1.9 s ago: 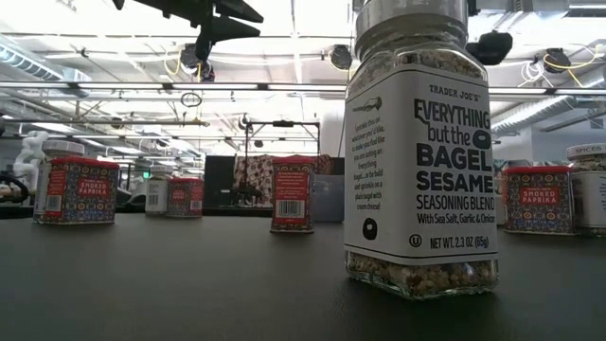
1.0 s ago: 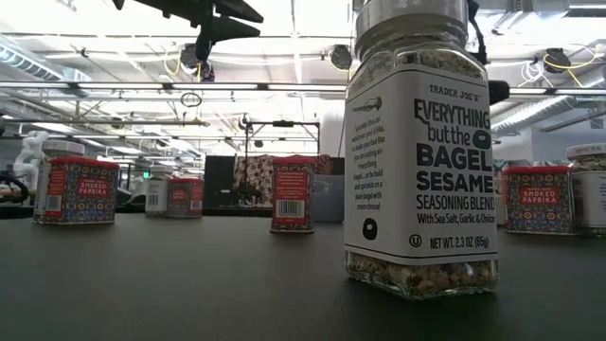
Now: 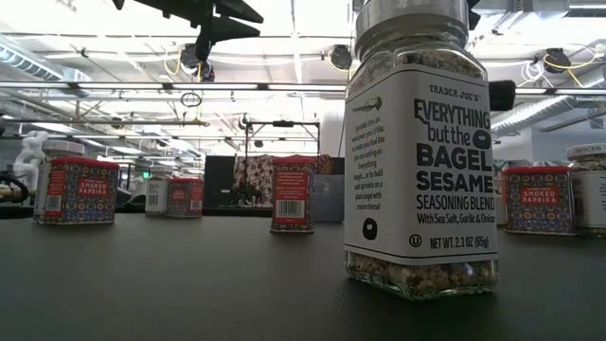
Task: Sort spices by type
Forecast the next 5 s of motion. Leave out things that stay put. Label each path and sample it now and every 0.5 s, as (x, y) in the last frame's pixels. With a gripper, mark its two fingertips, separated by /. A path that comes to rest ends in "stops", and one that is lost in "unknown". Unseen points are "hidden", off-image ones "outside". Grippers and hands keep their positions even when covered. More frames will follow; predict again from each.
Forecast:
left gripper: (260, 34)/(264, 21) (257, 41)/(261, 29) (254, 50)/(258, 40) (251, 58)/(255, 48) (252, 56)/(256, 47) (253, 55)/(257, 45) (253, 55)/(256, 44) (249, 55)/(252, 44) (234, 57)/(238, 45) outside outside
right gripper: (453, 159)/(458, 159) (442, 114)/(448, 114) (445, 96)/(451, 96) (463, 126)/(469, 126) (458, 147)/(464, 147) (454, 166)/(463, 166) (447, 167)/(470, 167) (442, 159)/(470, 159) (419, 118)/(450, 116) (362, 68)/(379, 58) (315, 30)/(320, 13)

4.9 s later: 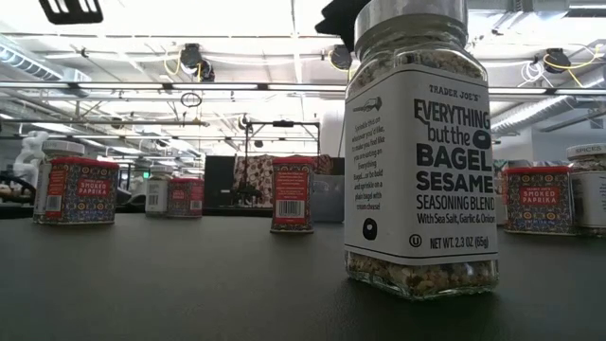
orange taco seasoning packet: hidden hidden hidden hidden (19, 74) (240, 52) (329, 135) (329, 180) (335, 182) (340, 184) (341, 185)
left gripper: outside outside outside outside (14, 28)/(24, 19) (225, 24)/(233, 20) (319, 115)/(324, 112) (324, 156)/(329, 153) (291, 103)/(296, 95) (258, 50)/(263, 37) (236, 33)/(237, 17)
right gripper: (316, 28)/(322, 11) (308, 36)/(315, 20) (308, 39)/(314, 23) (313, 45)/(321, 32) (319, 53)/(330, 42) (379, 57)/(398, 52) (398, 81)/(426, 81) (398, 85)/(431, 85) (396, 96)/(429, 96) (393, 107)/(427, 107) (383, 142)/(412, 142)

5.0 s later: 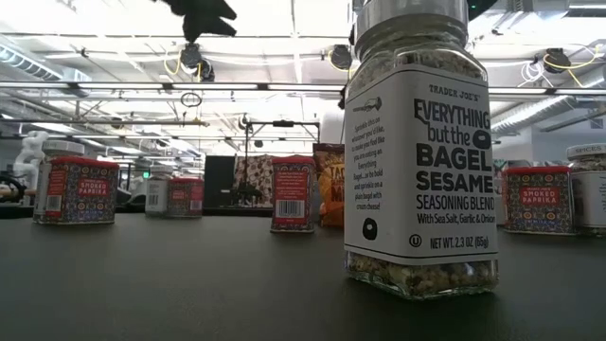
left gripper: (236, 33)/(237, 17) (235, 53)/(235, 34) stops
right gripper: (383, 142)/(412, 142) (368, 154)/(388, 154) (364, 156)/(372, 156) (383, 137)/(389, 137) (417, 109)/(422, 109) (445, 128)/(451, 128) (454, 161)/(460, 161) (459, 178)/(467, 178) (453, 177)/(473, 177) (436, 142)/(463, 142) (408, 100)/(438, 100)

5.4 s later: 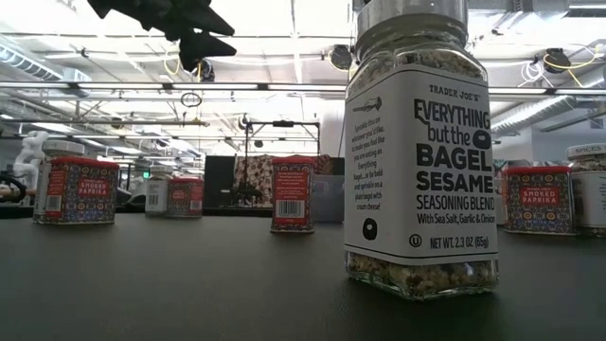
red smoked paprika tin: (538, 200) (538, 200) (538, 200) (538, 200) (535, 197) (528, 189) (522, 182) (457, 152) (361, 123) (336, 148) (327, 167)
left gripper: (237, 52)/(235, 33) (232, 54)/(229, 34) (231, 54)/(226, 34) (236, 63)/(232, 43) (237, 66)/(233, 46) stops
right gripper: (383, 76)/(417, 76) (365, 81)/(402, 81) (398, 90)/(445, 90) (451, 128)/(492, 126) (480, 158)/(516, 155) (491, 163)/(522, 161) (502, 168)/(528, 166) (451, 143)/(471, 141) (360, 117)/(376, 115) (337, 145)/(349, 142) (328, 164)/(339, 161)

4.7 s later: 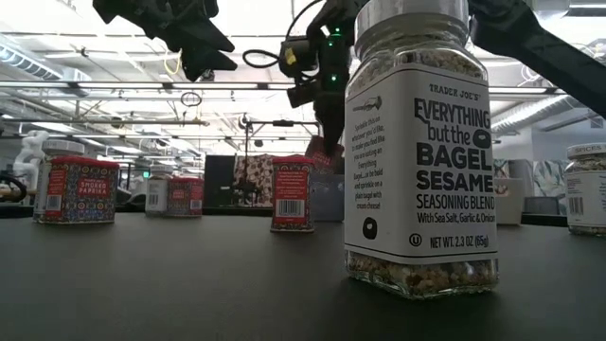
red smoked paprika tin: (328, 159) (327, 173) (327, 182) (327, 189) (328, 196) stops
red smoked paprika tin: (293, 194) (293, 194) (293, 194) (293, 194) (293, 194) (293, 194) (293, 194) (293, 194) (294, 194) (294, 194) (288, 154)
left gripper: (238, 67)/(235, 49) (238, 67)/(235, 49) (236, 69)/(233, 51) (233, 72)/(231, 54) (231, 75)/(229, 56) (210, 73)/(207, 54) (201, 63)/(199, 45) stops
right gripper: (329, 157)/(341, 154) (327, 169)/(338, 166) (320, 160)/(332, 155) (309, 139)/(325, 128) (299, 117)/(317, 102) (272, 102)/(311, 98) (267, 117)/(313, 119) (269, 141)/(316, 143) (272, 166)/(318, 167) (274, 186)/(318, 186) (276, 144)/(309, 147)

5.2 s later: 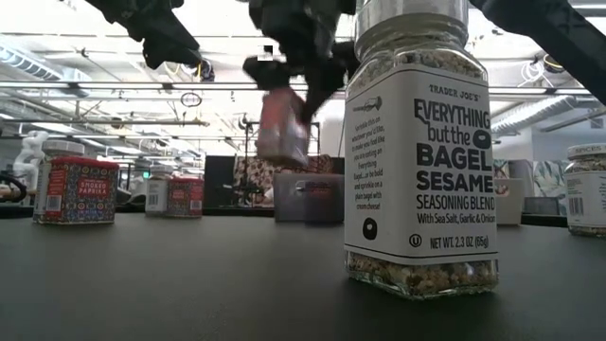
red smoked paprika tin: (328, 197) (328, 197) (328, 197) (328, 197) (328, 197) (336, 196) (343, 196) stops
red smoked paprika tin: (284, 127) (296, 117) (306, 155) (312, 177) (315, 181) (325, 188) (331, 192) stops
translucent gray plastic bin: (311, 198) (311, 198) (311, 198) (311, 198) (311, 198) (322, 197) (329, 196) stops
right gripper: (276, 116)/(305, 121) (294, 106)/(305, 112) (306, 148)/(317, 145) (319, 170)/(327, 165) (319, 173)/(328, 169) (330, 180)/(340, 177) (337, 185)/(347, 182) (335, 185)/(354, 183) (335, 185)/(355, 183) (329, 171)/(350, 171) (323, 158)/(345, 158)

